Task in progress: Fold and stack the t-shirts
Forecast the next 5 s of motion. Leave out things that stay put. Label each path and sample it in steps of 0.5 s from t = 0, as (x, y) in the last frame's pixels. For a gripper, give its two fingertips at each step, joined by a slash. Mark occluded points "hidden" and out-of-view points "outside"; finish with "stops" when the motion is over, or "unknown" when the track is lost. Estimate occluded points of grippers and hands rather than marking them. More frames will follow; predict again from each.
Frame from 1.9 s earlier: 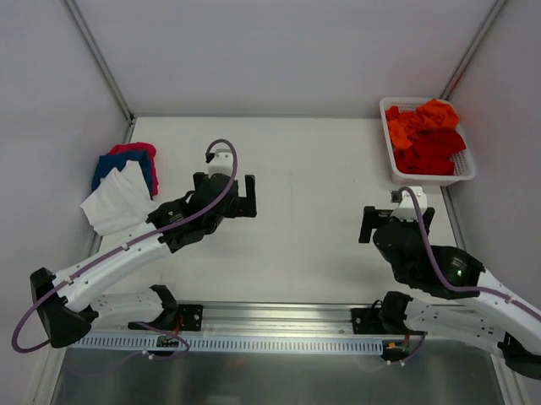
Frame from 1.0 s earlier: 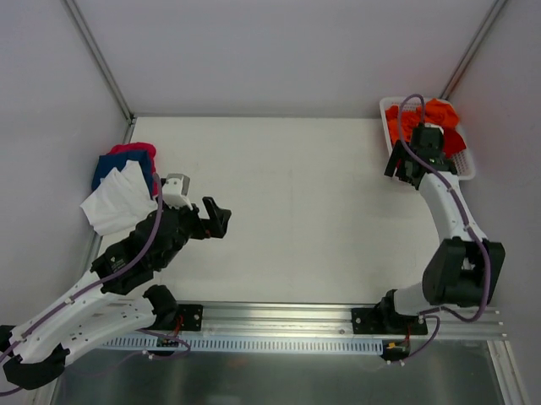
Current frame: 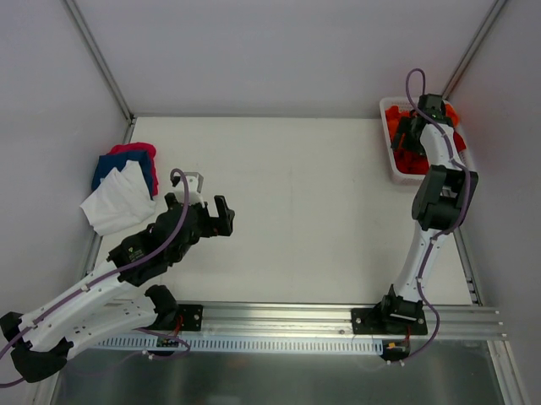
red t-shirt: (429, 152) (429, 155) (391, 130) (347, 166) (336, 200) (327, 233) (325, 242) stops
robot's left gripper: (201, 208)/(233, 211) (201, 208)/(233, 211) (210, 214)/(242, 216) (213, 215)/(244, 215) (210, 216)/(241, 214) (227, 224)/(252, 224) (252, 259)/(280, 263) (260, 269)/(285, 273) (267, 277)/(292, 284) (276, 285)/(301, 293) (274, 282)/(300, 290)
robot's right gripper: (397, 151)/(421, 157) (409, 162)/(410, 162) (395, 114)/(396, 114) (383, 117)/(383, 116) (361, 166)/(363, 166) (337, 205)/(365, 207) (328, 257)/(355, 258) (306, 278)/(335, 273) (303, 272)/(333, 267) (305, 281)/(336, 275) (303, 281)/(334, 275)

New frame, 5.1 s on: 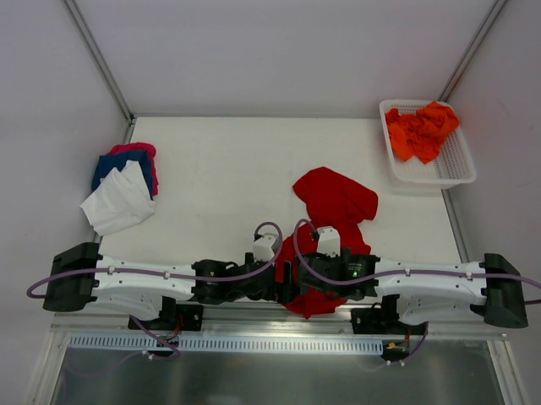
robot's left gripper: (274, 282)/(300, 290) (272, 282)/(298, 290) (272, 281)/(298, 289) (272, 281)/(298, 289) (271, 281)/(297, 289) (271, 281)/(297, 290) (274, 283)/(297, 291) (281, 287)/(304, 293) (278, 287)/(302, 294) (278, 291)/(302, 297) (291, 294)/(293, 295)
robot's right gripper: (303, 281)/(334, 275) (303, 282)/(333, 276) (302, 282)/(333, 275) (302, 282)/(333, 276) (302, 283)/(333, 276) (302, 283)/(333, 277) (302, 285)/(332, 279) (308, 289)/(338, 283) (306, 290)/(336, 283) (306, 289)/(337, 283) (317, 288)/(317, 288)

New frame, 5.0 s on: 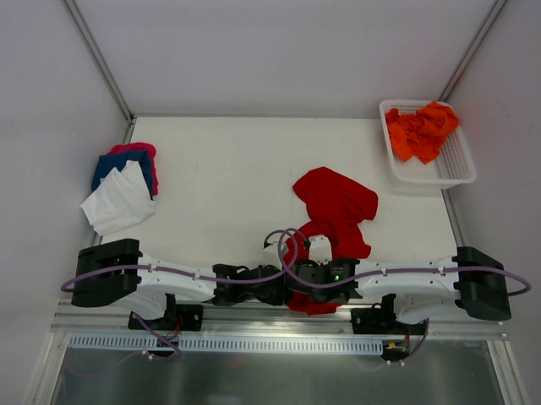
red t-shirt: (326, 241) (325, 240) (311, 237) (297, 233) (285, 234) (277, 241) (268, 248) (265, 247) (274, 239) (278, 243) (282, 242)
robot's left gripper: (290, 294)/(294, 295) (285, 272)/(286, 272) (258, 240)/(259, 240) (224, 221)/(225, 221) (199, 198)/(200, 198) (183, 183)/(183, 183) (161, 153)/(161, 153) (180, 136)/(180, 137) (211, 146)/(211, 146) (221, 158)/(221, 158) (238, 150)/(238, 150)
robot's right gripper: (316, 288)/(318, 287) (316, 272)/(316, 272) (319, 260)/(319, 260) (334, 252)/(334, 252) (325, 264)/(325, 264) (316, 288)/(316, 288) (346, 295)/(346, 294) (389, 235)/(389, 235) (366, 216)/(366, 216) (359, 217)/(359, 217) (357, 207)/(357, 207)

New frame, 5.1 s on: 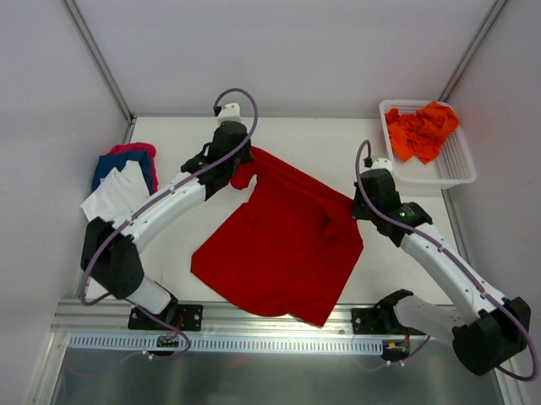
red t-shirt: (282, 241) (289, 234) (290, 236) (290, 236) (290, 236) (290, 236) (290, 236) (292, 235) (292, 235) (288, 231) (285, 228)
robot's left gripper: (244, 145)/(245, 145) (255, 112)/(284, 110) (253, 149)/(282, 149) (281, 215)/(282, 215) (272, 259)/(273, 258) (267, 277)/(268, 277) (276, 282)/(276, 282) (260, 270)/(261, 270) (234, 252)/(235, 251) (226, 229)/(226, 229) (223, 218)/(223, 218)
robot's right gripper: (357, 205)/(357, 205) (358, 172)/(383, 176) (353, 179)/(380, 182) (355, 209)/(356, 209) (334, 210)/(334, 210) (324, 200)/(324, 200) (319, 199)/(319, 199) (328, 204)/(328, 204) (339, 220)/(340, 220) (345, 237)/(345, 237) (340, 226)/(342, 226)

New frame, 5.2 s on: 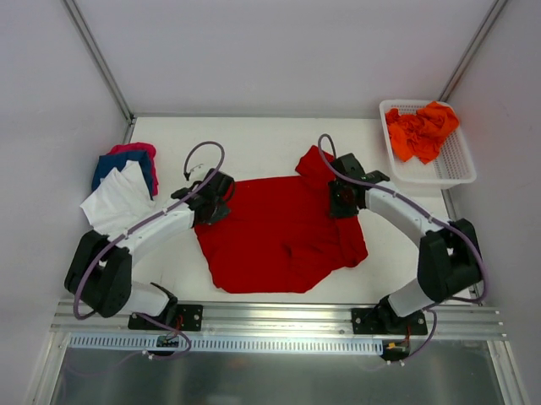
robot's left gripper: (221, 214)/(222, 213) (216, 217)/(224, 213) (216, 221)/(222, 218) (221, 224)/(223, 223) (221, 226)/(222, 226) (222, 227)/(223, 227) (222, 227)/(222, 227) (220, 225)/(221, 225) (208, 183)/(234, 174) (199, 196)/(221, 187) (201, 187)/(223, 179)
robot's right gripper: (332, 217)/(337, 217) (312, 202)/(325, 202) (319, 200)/(332, 199) (322, 201)/(335, 200) (333, 208)/(333, 208) (370, 203)/(371, 203) (394, 209)/(394, 209) (394, 209)/(418, 209) (370, 176)/(393, 180) (352, 173)/(372, 177) (344, 175)/(363, 179)

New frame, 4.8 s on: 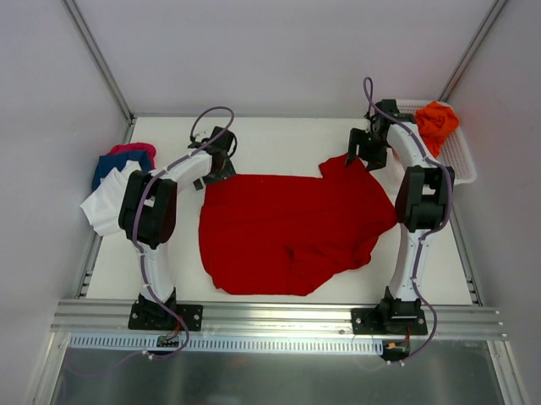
red t-shirt: (294, 225) (294, 225) (294, 225) (293, 224) (290, 224) (283, 232) (279, 236) (287, 214) (292, 201) (287, 241) (285, 235)
robot's left gripper: (202, 186)/(224, 178) (204, 189)/(225, 181) (209, 185)/(229, 177) (215, 181)/(222, 178) (215, 180)/(216, 180) (203, 188)/(204, 188) (197, 191)/(198, 190) (185, 161)/(185, 161) (131, 157)/(132, 157) (112, 175)/(113, 175) (182, 154)/(183, 154)
robot's right gripper: (347, 167)/(366, 171) (342, 176)/(361, 181) (342, 169)/(360, 174) (339, 171)/(352, 175) (341, 178)/(341, 178) (351, 174)/(351, 174) (360, 185)/(360, 185) (395, 159)/(395, 159) (431, 168)/(431, 168) (451, 195)/(451, 195) (389, 141)/(389, 141)

